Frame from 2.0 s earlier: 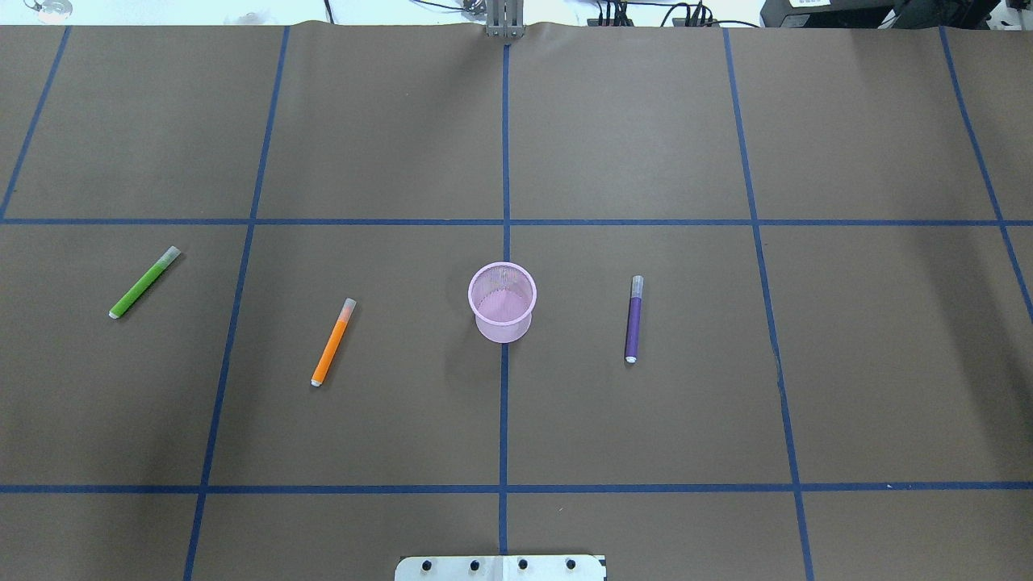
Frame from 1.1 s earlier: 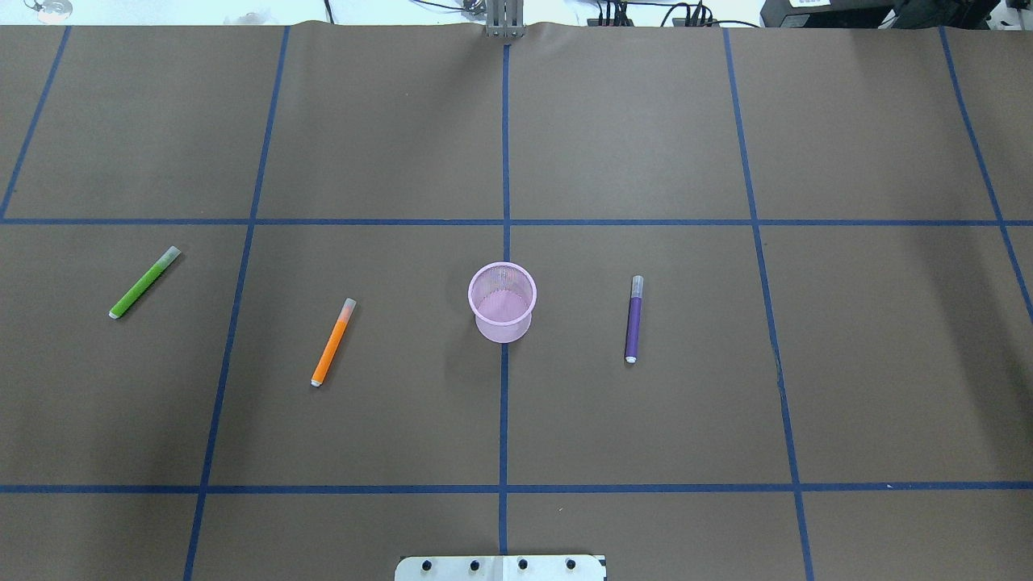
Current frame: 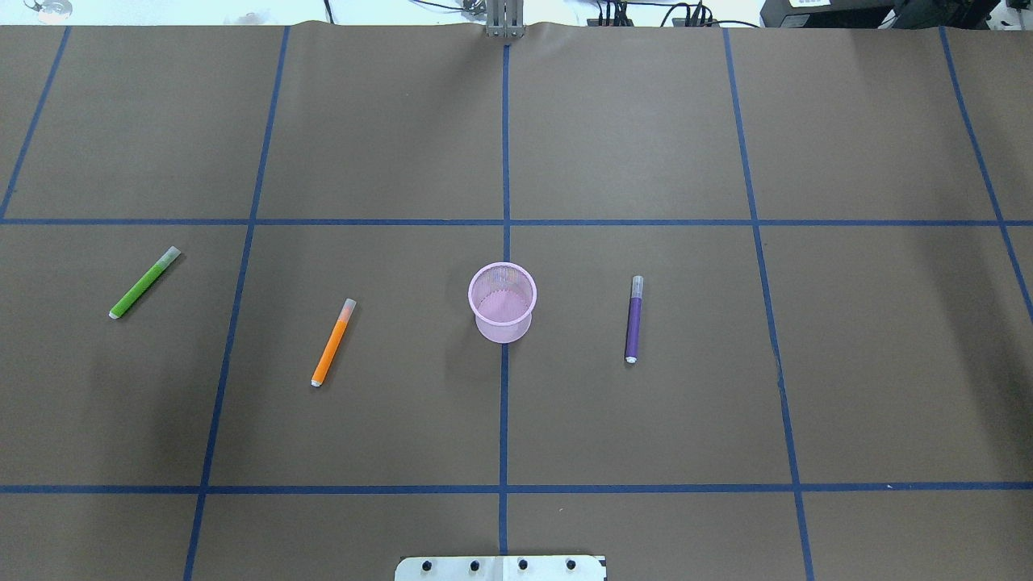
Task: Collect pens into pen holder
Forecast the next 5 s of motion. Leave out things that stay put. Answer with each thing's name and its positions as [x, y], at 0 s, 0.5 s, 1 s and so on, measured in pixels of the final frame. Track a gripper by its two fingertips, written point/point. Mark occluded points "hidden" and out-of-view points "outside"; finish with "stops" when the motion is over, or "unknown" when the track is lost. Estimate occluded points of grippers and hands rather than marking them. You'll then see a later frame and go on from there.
robot's left gripper: outside [46, 234]/[86, 262] [96, 240]/[129, 270] [121, 251]/[153, 278] [135, 269]/[164, 296] [132, 267]/[161, 294] [136, 269]/[162, 293] [137, 271]/[160, 293] [138, 274]/[158, 293] [140, 276]/[156, 292] [145, 285]/[152, 291]

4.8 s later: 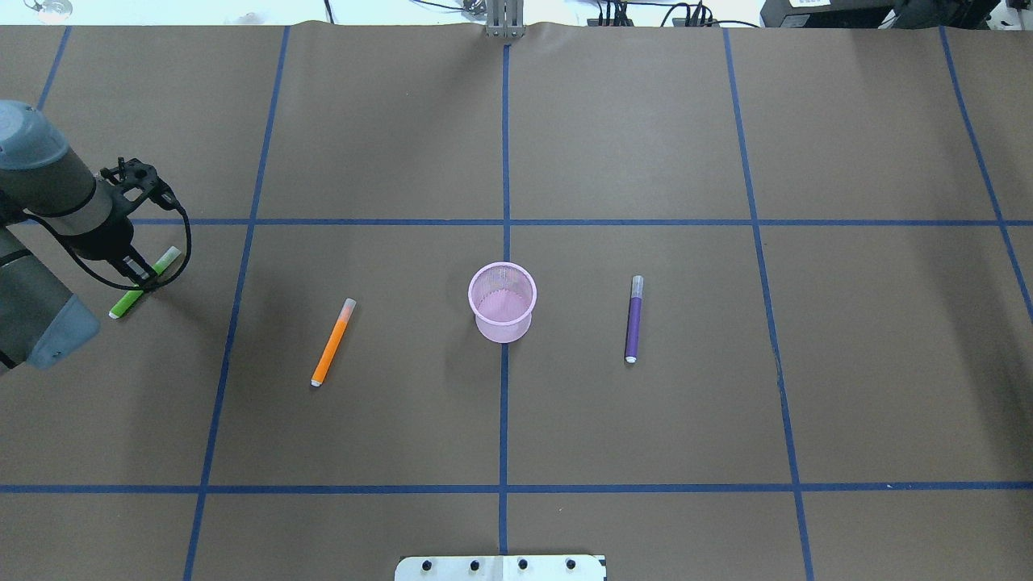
green pen: [144, 282] [155, 275] [191, 243] [318, 233] [449, 248] [499, 257] [513, 261] [514, 277] [507, 297] stops
robot's left gripper: [142, 280]/[154, 290] [152, 284]/[158, 289] [191, 242]/[198, 249] [309, 232]/[316, 241] [446, 247]/[454, 258] [490, 254]/[498, 264] [509, 257]/[517, 266] [514, 258]/[522, 267] [497, 237]/[536, 276] [448, 213]/[498, 257] [322, 204]/[378, 233]

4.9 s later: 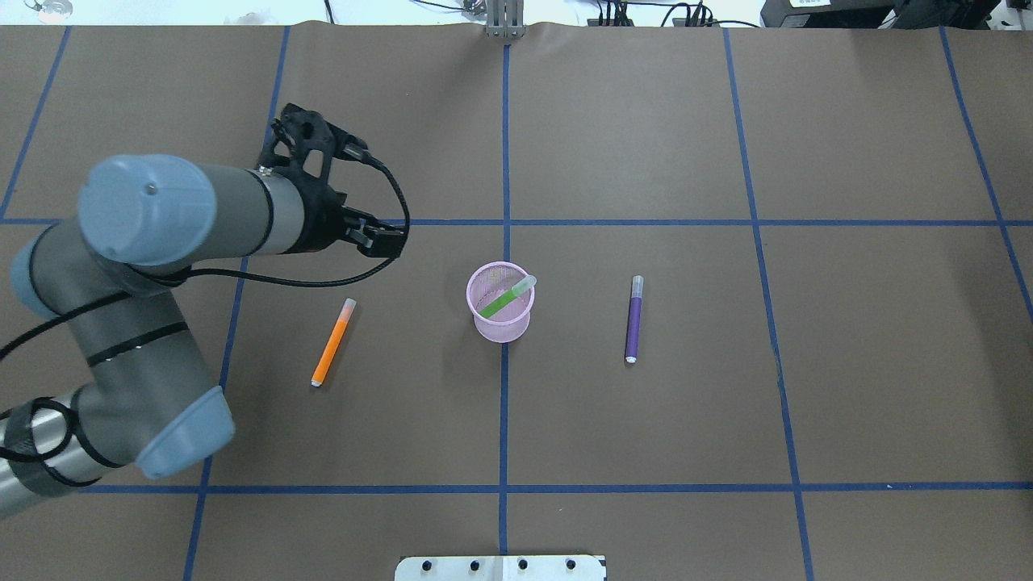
robot's left gripper: [345, 203]/[400, 234] [262, 219]/[318, 244] [251, 225]/[308, 247] [251, 225]/[308, 246] [252, 226]/[310, 246] [253, 225]/[310, 246] [253, 225]/[310, 246] [252, 224]/[310, 245] [249, 225]/[308, 245] [250, 224]/[308, 245] [235, 232]/[292, 252]
robot's right gripper: outside outside outside outside outside outside outside outside outside outside [930, 198]/[941, 196]

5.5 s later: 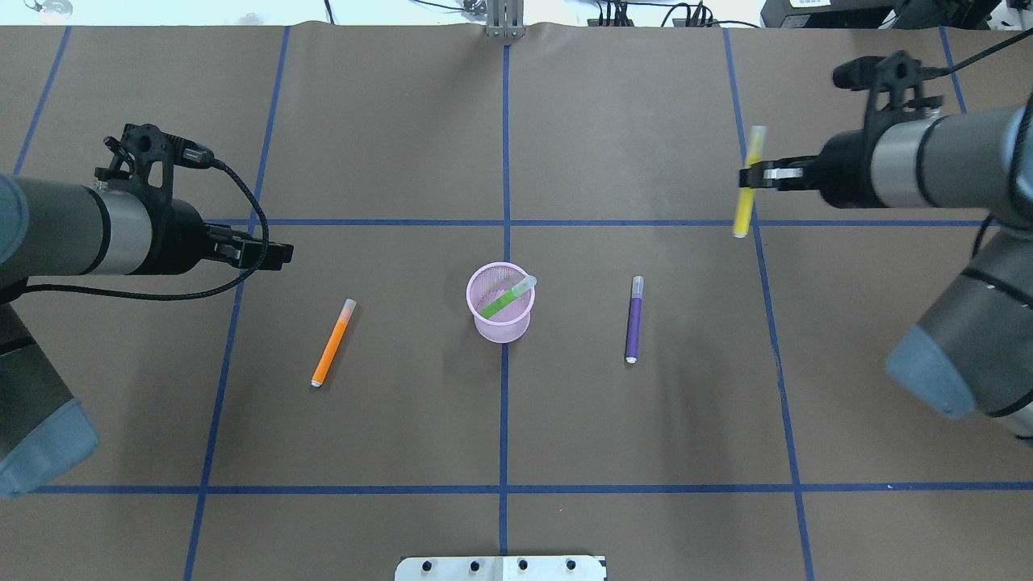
yellow pen: [749, 181] [594, 223] [529, 253] [515, 274] [504, 292] stops
robot's left gripper: [232, 233]/[289, 252] [232, 234]/[290, 251] [232, 234]/[289, 252] [231, 234]/[289, 251] [232, 235]/[289, 252] [238, 240]/[297, 256] [271, 249]/[328, 274] [298, 289]/[347, 314] [302, 300]/[347, 322] [316, 308]/[359, 328] [324, 323]/[358, 339]
robot's right gripper: [742, 180]/[753, 179] [555, 227]/[568, 227] [506, 236]/[519, 237] [499, 238]/[512, 239] [490, 243]/[521, 245] [478, 241]/[544, 245] [552, 237]/[612, 242] [647, 211]/[704, 223] [732, 200]/[787, 214] [745, 201]/[799, 215] [744, 199]/[798, 213]

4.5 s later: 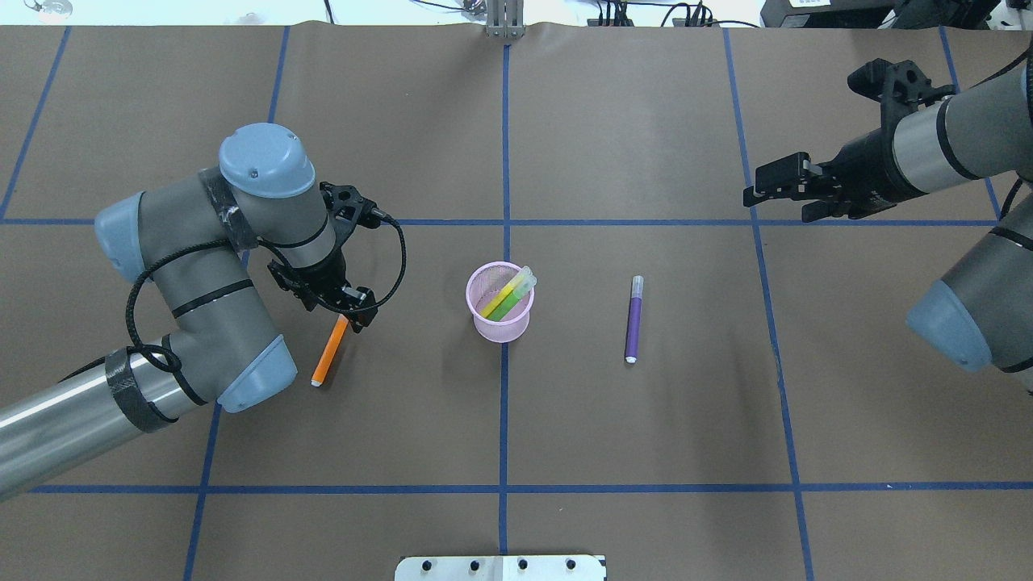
orange pen: [333, 342] [333, 342] [333, 342] [332, 342] [358, 329] [419, 300] [481, 271] [516, 257] [518, 260] [516, 261] [506, 275]
robot's left gripper: [316, 308]/[360, 329] [324, 323]/[358, 339] [326, 327]/[352, 339] [332, 332]/[342, 337] [346, 320]/[356, 325] [408, 256]/[419, 261] [494, 245]/[505, 252] [514, 248]/[525, 256] [521, 256]/[532, 264] [521, 250]/[531, 258] [507, 243]/[531, 263]

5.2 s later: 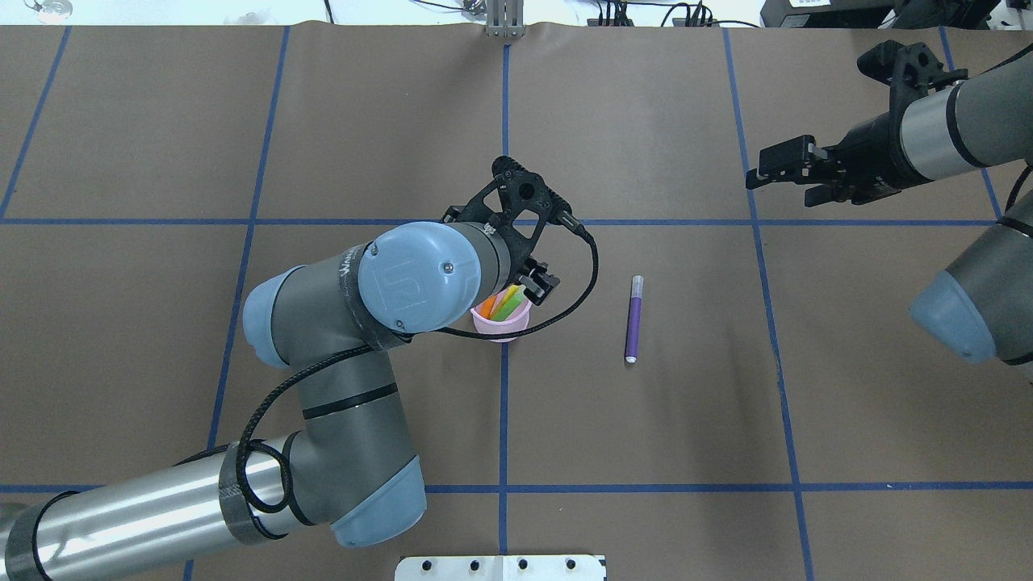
robot's left gripper: [492, 227]/[538, 265] [414, 190]/[468, 229] [312, 160]/[372, 195] [229, 128]/[297, 150] [193, 124]/[263, 142] [184, 130]/[254, 147] stops
robot's right gripper: [747, 184]/[802, 200] [702, 199]/[756, 220] [628, 248]/[688, 267] [624, 281]/[682, 295] [619, 285]/[671, 298] [621, 302]/[669, 310] [619, 312]/[661, 318] [616, 312]/[654, 317] stops

